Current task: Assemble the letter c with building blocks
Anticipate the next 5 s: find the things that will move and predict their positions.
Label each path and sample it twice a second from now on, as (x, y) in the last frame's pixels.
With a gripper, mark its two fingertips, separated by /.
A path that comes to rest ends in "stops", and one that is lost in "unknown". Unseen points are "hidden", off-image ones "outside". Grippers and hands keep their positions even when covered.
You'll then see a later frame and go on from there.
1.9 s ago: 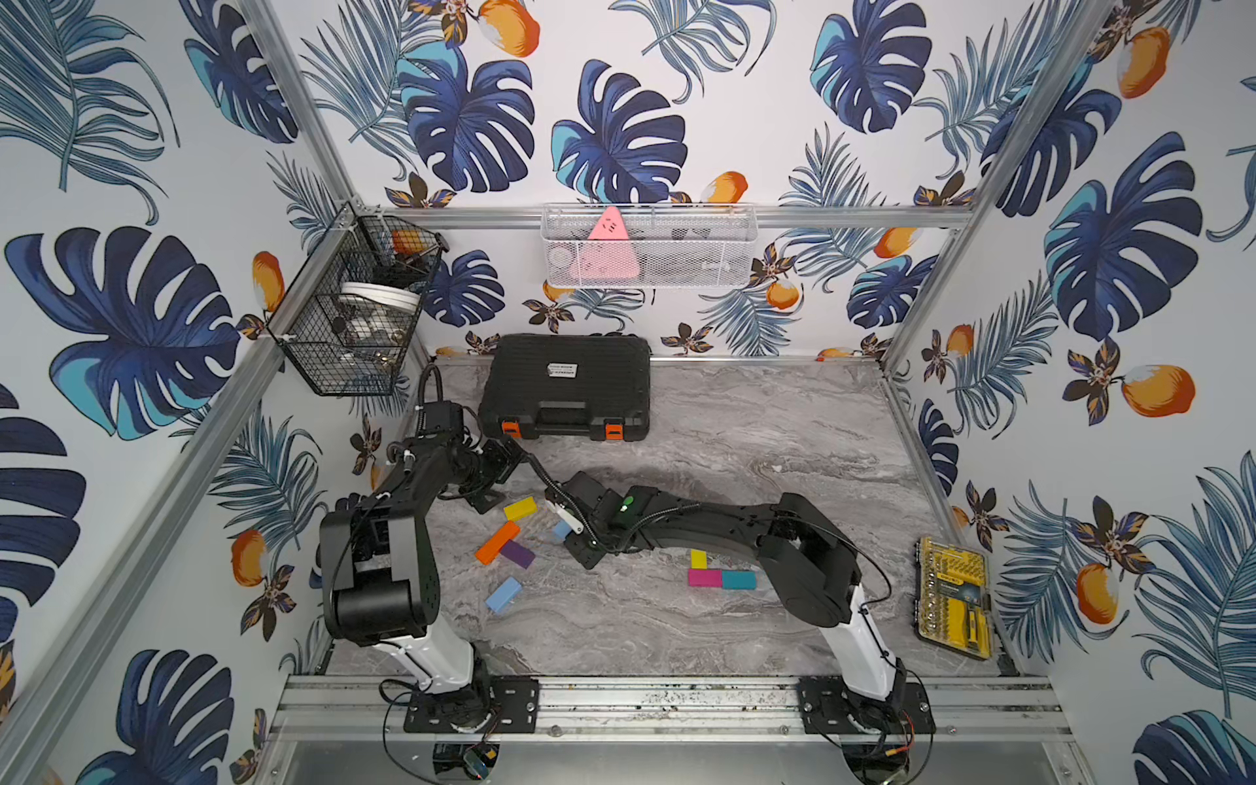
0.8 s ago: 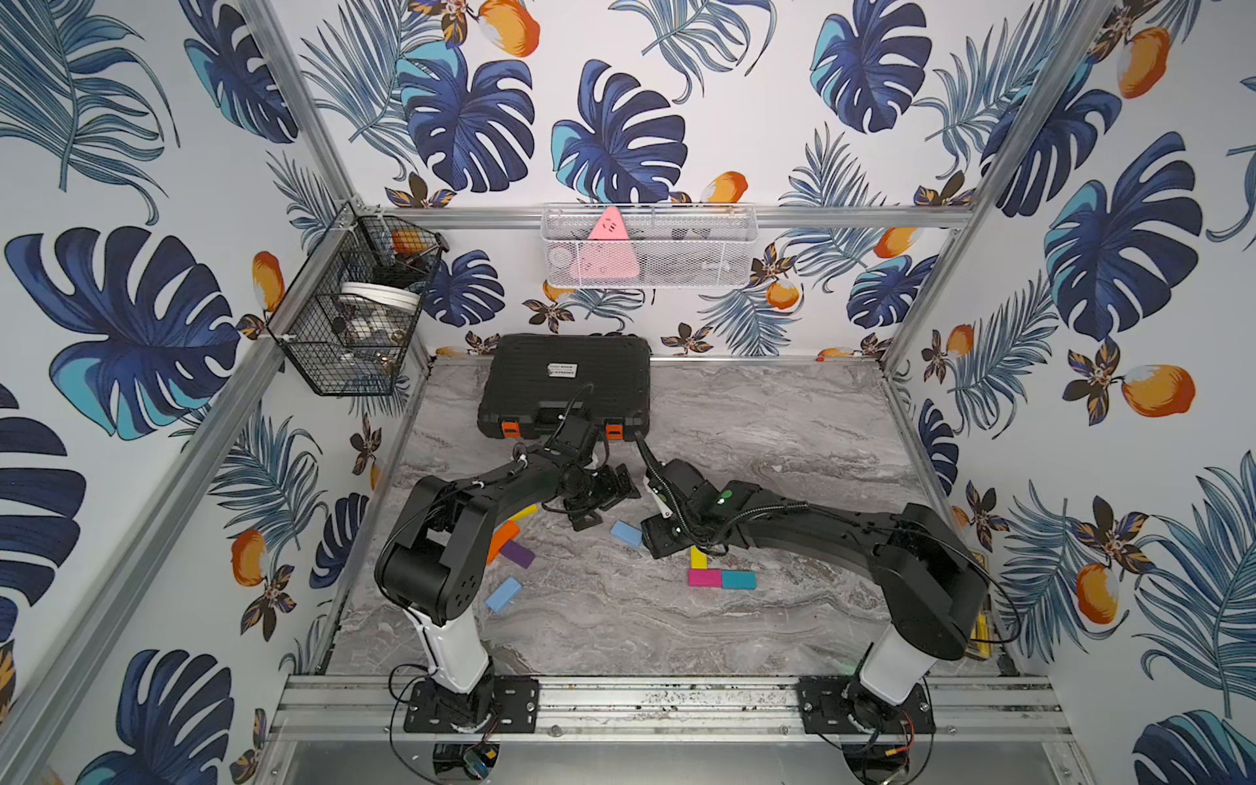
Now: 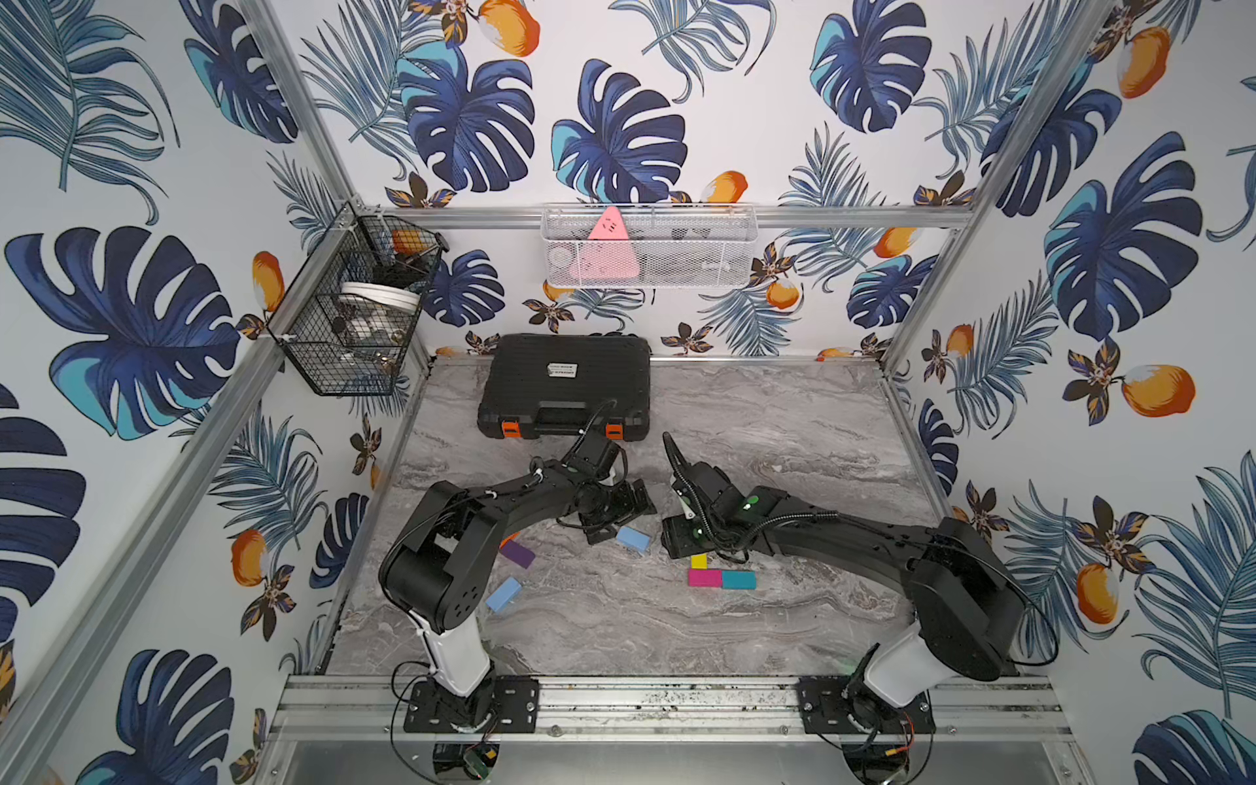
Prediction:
yellow block: hidden hidden hidden hidden (520, 508) (520, 508) (520, 508) (519, 509) (522, 505) (552, 500) (585, 527)
left gripper: (616, 534)/(653, 510) (620, 544)/(657, 520) (622, 546)/(659, 522) (584, 517)/(625, 490) (544, 497)/(588, 468) (505, 508)/(552, 483) (498, 517)/(551, 495) (498, 517)/(546, 498) (502, 511)/(545, 495) (529, 504)/(574, 494) (562, 527)/(610, 526)

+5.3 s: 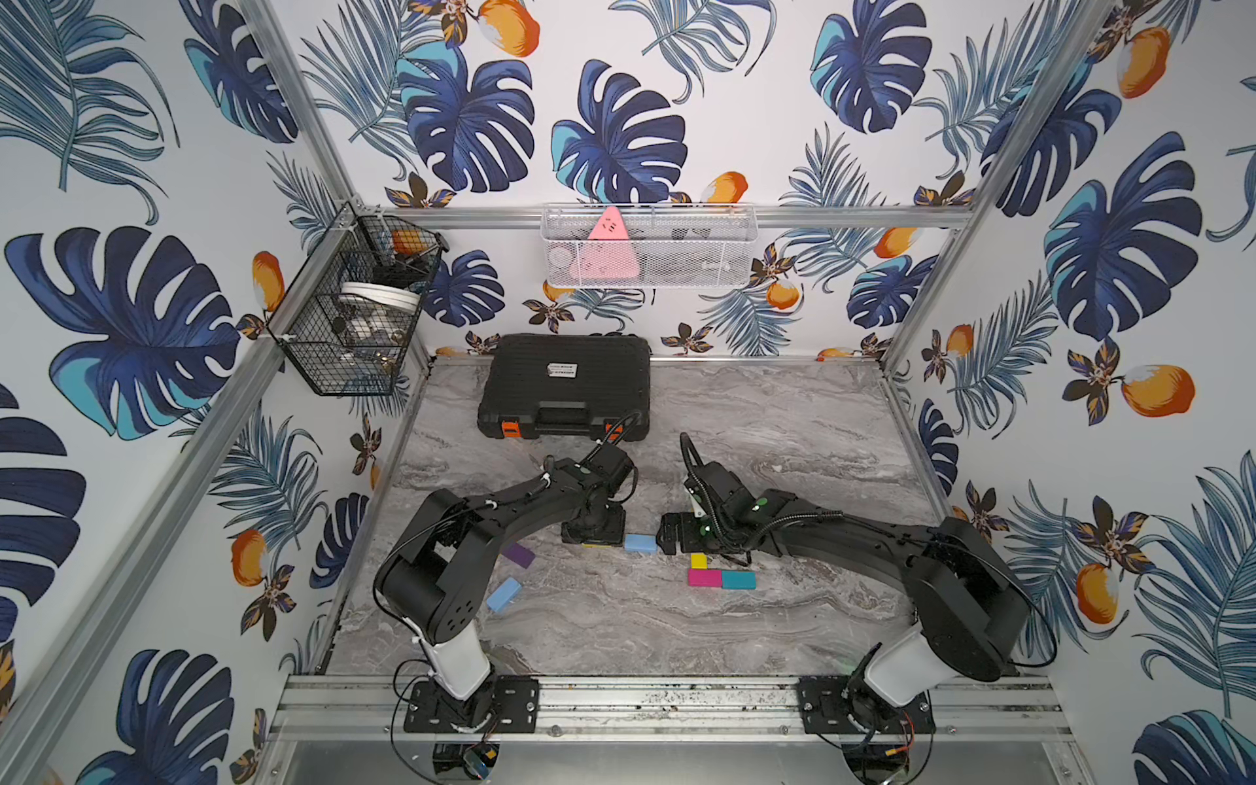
left gripper: (571, 540)/(620, 542) (566, 537)/(625, 535) (565, 541)/(624, 530) (565, 548)/(620, 526) (574, 544)/(627, 522) (580, 539)/(630, 516) (576, 528)/(620, 503) (571, 525)/(613, 498) stops
right gripper: (661, 516)/(663, 551) (663, 516)/(665, 551) (658, 518)/(660, 552) (650, 520)/(652, 553) (645, 524)/(648, 559) (640, 530)/(646, 565) (634, 538)/(646, 575) stops

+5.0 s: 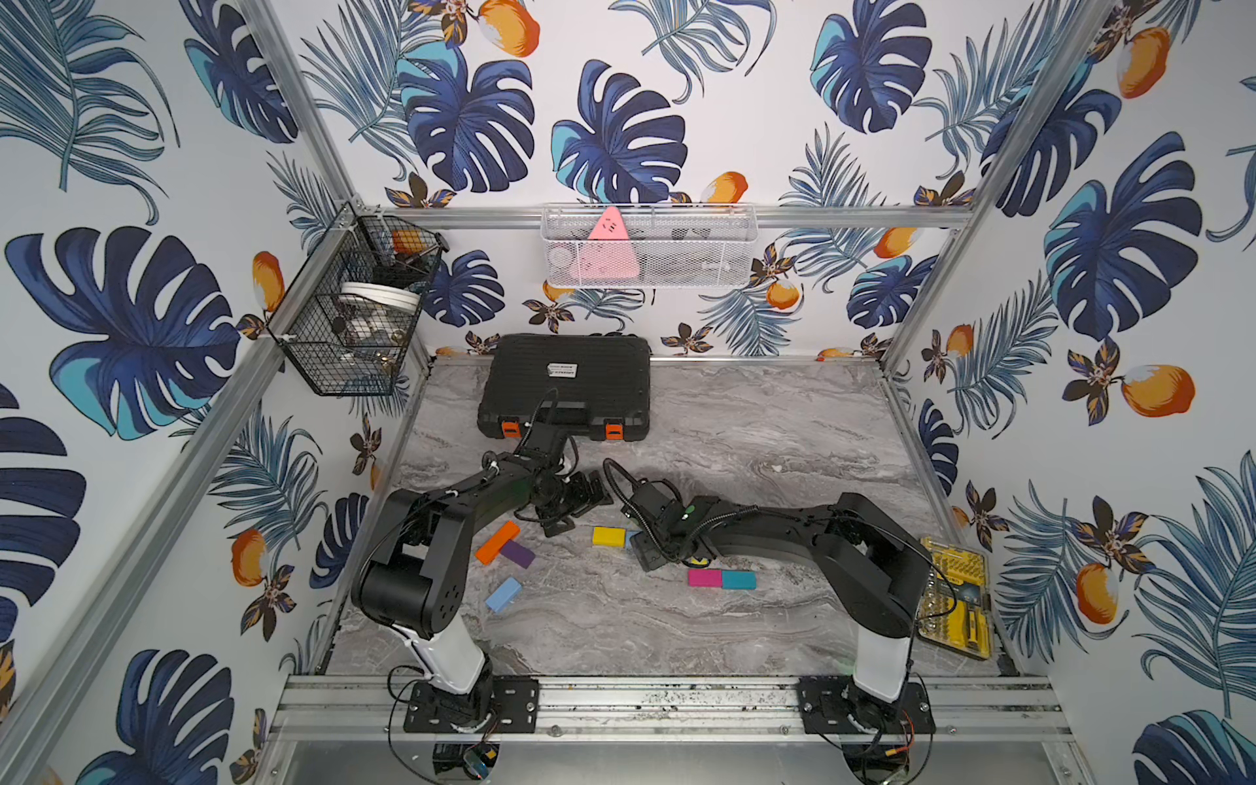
long orange block: (496, 542) (496, 542) (496, 542) (496, 542) (496, 542) (496, 542) (496, 542) (496, 542) (496, 542) (500, 540) (526, 521)
left gripper: (571, 528)/(610, 500) (575, 532)/(614, 504) (588, 537)/(631, 511) (594, 539)/(637, 514) (580, 536)/(624, 510) (525, 524)/(570, 493) (485, 549)/(536, 513) (471, 554)/(527, 509) (466, 558)/(524, 514) (472, 561)/(530, 518) (496, 540)/(552, 501)
right gripper: (630, 536)/(646, 569) (630, 526)/(642, 559) (650, 518)/(656, 553) (657, 518)/(663, 553) (656, 518)/(661, 553) (650, 516)/(654, 552) (642, 524)/(649, 558) stops

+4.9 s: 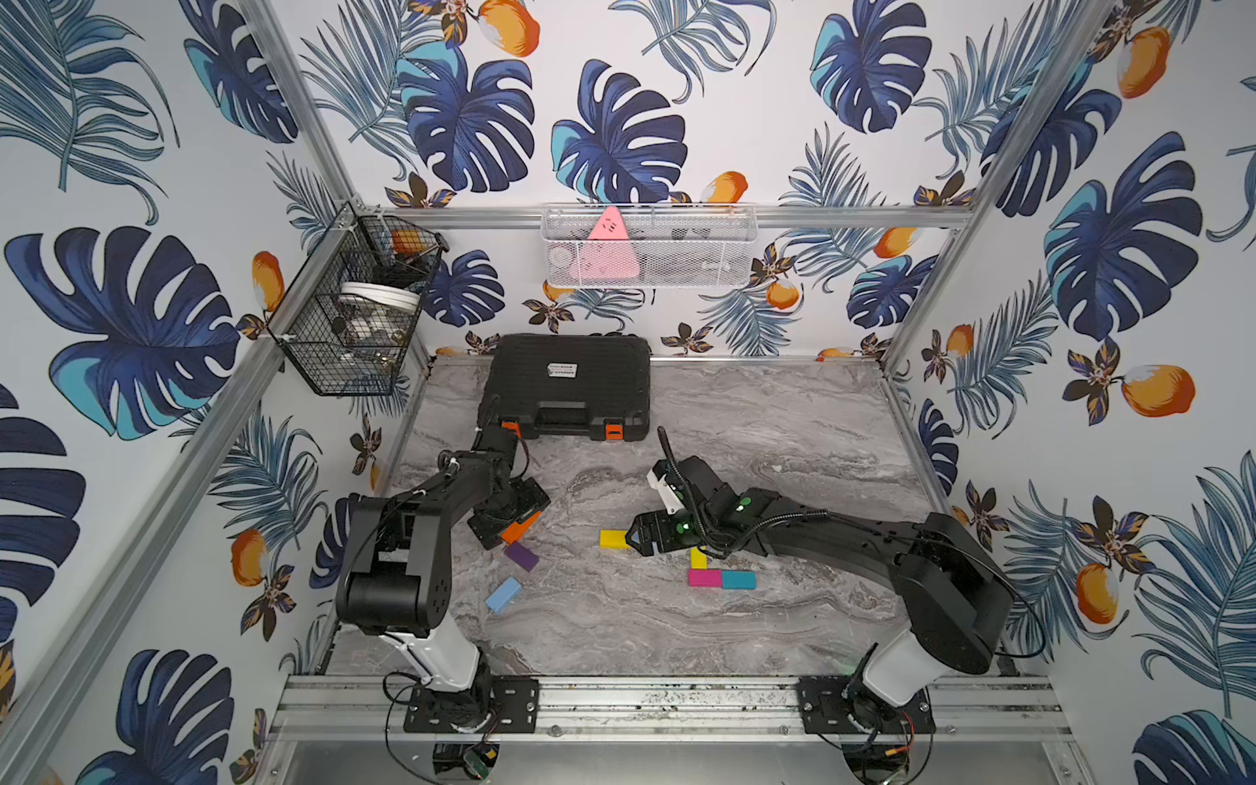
long orange block: (520, 524) (547, 508) (547, 510) (549, 512) (554, 516) (577, 534) (595, 591) (608, 585) stops
left gripper: (493, 546)/(547, 504) (508, 516)/(569, 487) (515, 513)/(577, 503) (524, 514)/(573, 511) (532, 522)/(573, 520) (550, 542)/(593, 540) (570, 600)/(615, 600) (586, 599)/(631, 599) (570, 578)/(622, 572) (544, 539)/(592, 521) (534, 537)/(578, 513)
right gripper: (632, 520)/(638, 553) (636, 524)/(642, 557) (636, 524)/(642, 557) (634, 516)/(640, 549) (635, 515)/(640, 548) (638, 518)/(643, 551) (651, 522)/(655, 557) (659, 524)/(663, 559) (652, 531)/(657, 566) (632, 546)/(643, 579) (614, 564)/(640, 586)

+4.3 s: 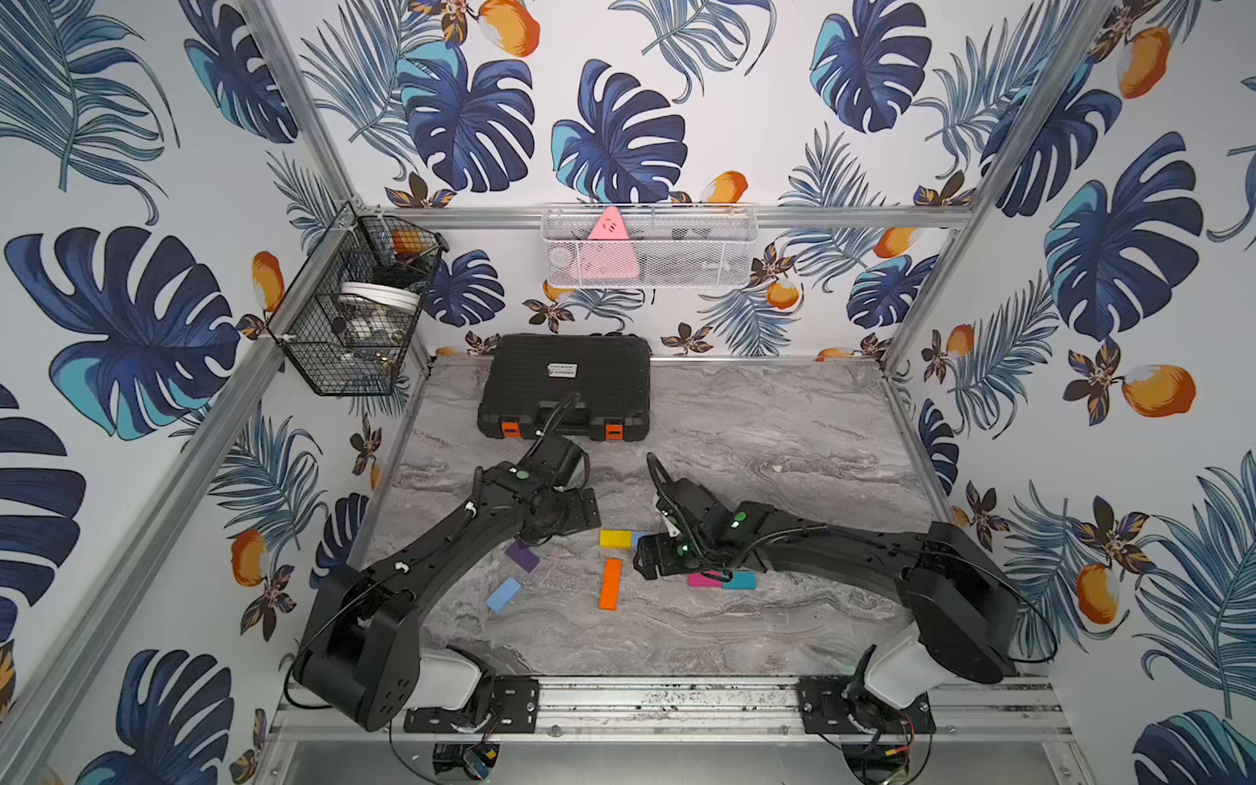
left gripper: (547, 540)/(597, 524) (537, 538)/(583, 515) (527, 535)/(569, 507) (520, 534)/(559, 500) (522, 534)/(561, 500) (525, 534)/(563, 502) (534, 538)/(573, 506) stops
right gripper: (638, 540)/(644, 577) (620, 558)/(641, 583) (602, 576)/(638, 590) (589, 589)/(636, 595) (589, 584)/(634, 590) (592, 583)/(637, 587) (609, 580)/(625, 615) (598, 593)/(614, 626) (597, 593)/(613, 626) (597, 590)/(612, 623) (598, 580)/(613, 612)

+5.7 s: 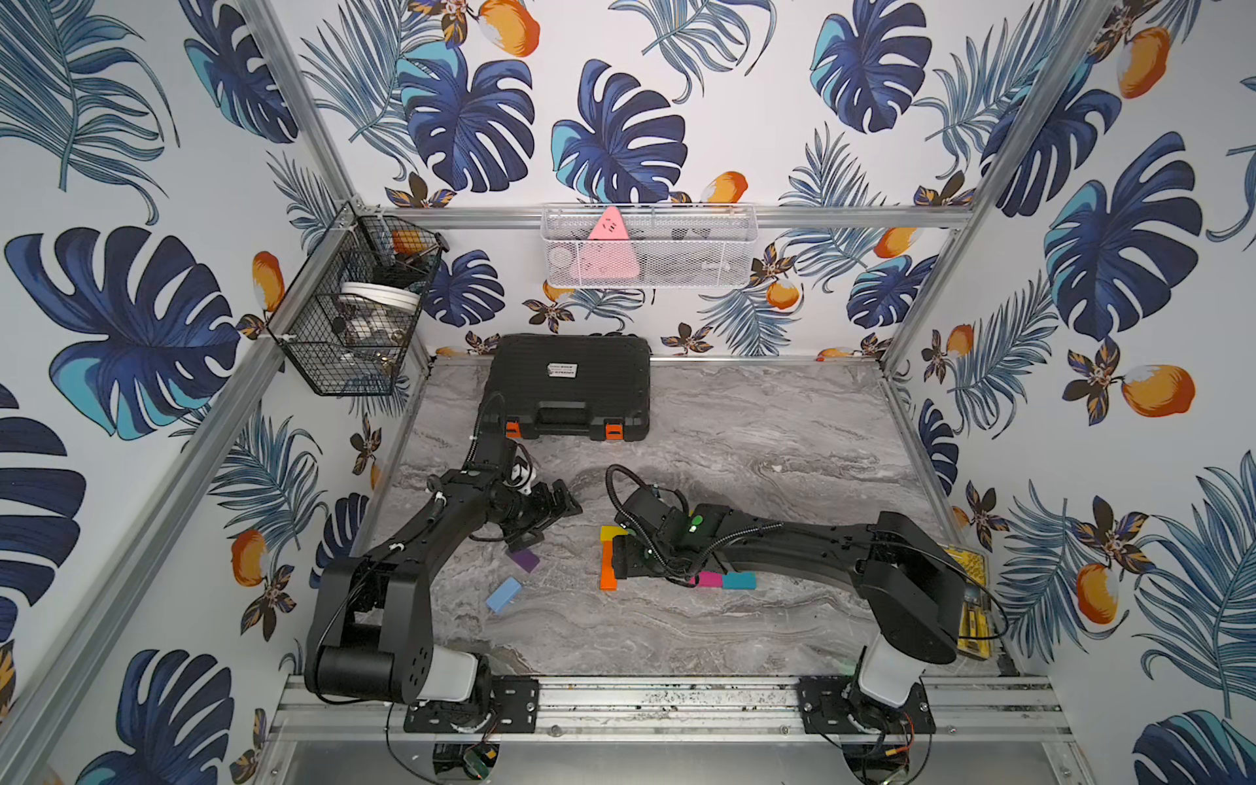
right gripper: (614, 542)/(618, 577) (630, 526)/(634, 561) (642, 534)/(657, 565) (640, 541)/(656, 573) (640, 543)/(656, 573) (639, 540)/(655, 572) (637, 537)/(653, 568) (636, 534)/(652, 563) (639, 527)/(652, 558) (640, 512)/(646, 548) (638, 511)/(639, 544)

